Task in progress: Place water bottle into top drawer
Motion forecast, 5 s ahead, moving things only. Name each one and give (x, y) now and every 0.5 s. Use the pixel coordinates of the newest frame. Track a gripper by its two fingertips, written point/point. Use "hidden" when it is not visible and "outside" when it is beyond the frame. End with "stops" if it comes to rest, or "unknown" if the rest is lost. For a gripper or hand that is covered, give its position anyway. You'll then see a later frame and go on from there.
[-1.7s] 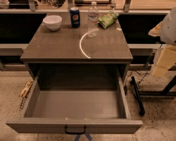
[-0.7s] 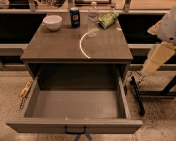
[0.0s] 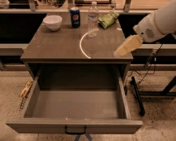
clear plastic water bottle: (93, 20) (93, 20) (93, 20) (93, 20) (93, 20) (93, 20) (93, 20) (93, 20) (94, 19) (99, 17) (102, 16)
robot gripper: (116, 55)/(134, 28) (109, 50)/(129, 29) (104, 47)/(124, 29) (101, 45)/(119, 29) (98, 40)/(115, 26) (94, 33)/(111, 21) (91, 29)/(108, 18) (89, 26)/(103, 16) (89, 22)/(95, 17) (93, 19)/(97, 17) (98, 18)/(101, 16)

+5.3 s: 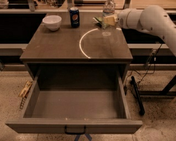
clear plastic water bottle: (108, 17) (113, 27) (117, 33) (113, 36) (111, 45) (107, 59) (101, 76) (97, 80) (91, 83) (83, 86) (75, 89)
robot gripper: (103, 20)/(107, 16) (108, 31)/(111, 25) (112, 37)/(117, 30) (109, 41)/(113, 33) (107, 51)/(111, 42) (103, 66)/(108, 55) (98, 82)/(101, 71) (95, 86)/(98, 74) (89, 89)/(91, 77) (81, 92)/(83, 80) (73, 95)/(75, 83)

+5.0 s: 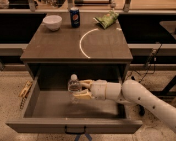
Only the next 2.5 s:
clear plastic water bottle: (75, 89) (73, 89) (71, 92) (70, 94) stops
robot gripper: (73, 95)/(75, 83) (71, 95)/(74, 83) (71, 101)/(79, 78) (76, 103)/(87, 74) (89, 92)/(95, 75) (101, 82)/(103, 75)

